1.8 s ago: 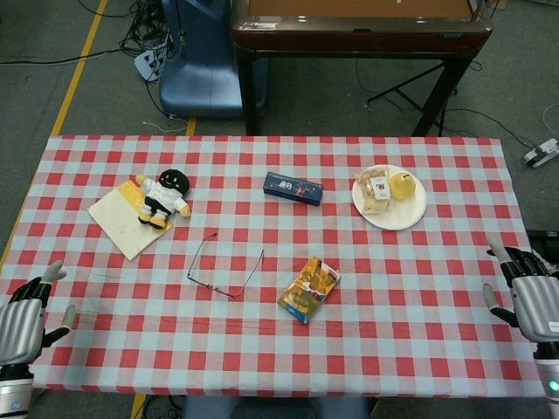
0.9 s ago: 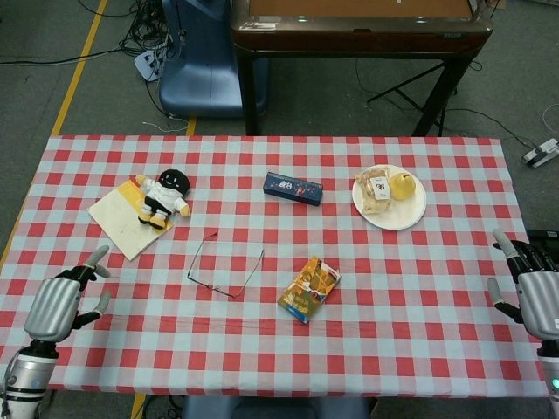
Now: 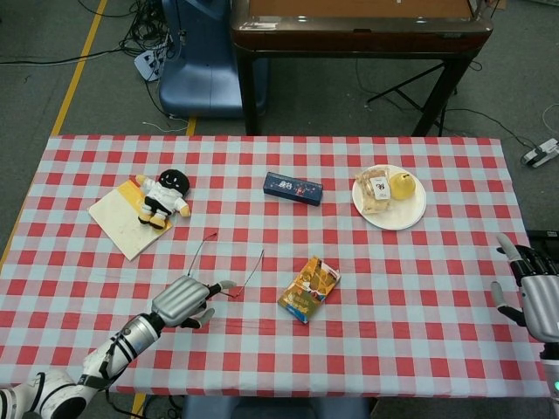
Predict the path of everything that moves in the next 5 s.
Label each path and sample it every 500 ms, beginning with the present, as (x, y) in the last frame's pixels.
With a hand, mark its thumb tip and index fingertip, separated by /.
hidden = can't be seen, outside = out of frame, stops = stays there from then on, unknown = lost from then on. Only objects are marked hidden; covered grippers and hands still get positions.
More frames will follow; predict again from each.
thin-framed eyeglasses: (224, 271) (224, 271) (198, 290) stops
left robot hand: (213, 310)/(235, 285) (215, 313)/(236, 292) (191, 319)/(213, 298) (192, 318)/(212, 289) (205, 331)/(229, 297) (226, 336)/(254, 307) (234, 332)/(262, 306) (217, 329)/(243, 301) (202, 325)/(227, 296) (194, 318)/(214, 290) (188, 315)/(205, 287)

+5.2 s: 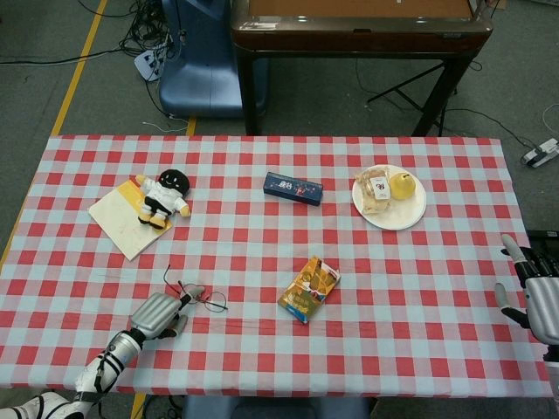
left robot hand: (186, 316)/(204, 289) (162, 306)/(179, 274) (134, 293)/(147, 258) (154, 298)/(167, 265) (180, 310)/(196, 278) (189, 319)/(202, 289) (186, 320)/(199, 289) (177, 322)/(191, 291) (174, 329)/(188, 297) (177, 330)/(193, 299) (158, 308)/(169, 274)

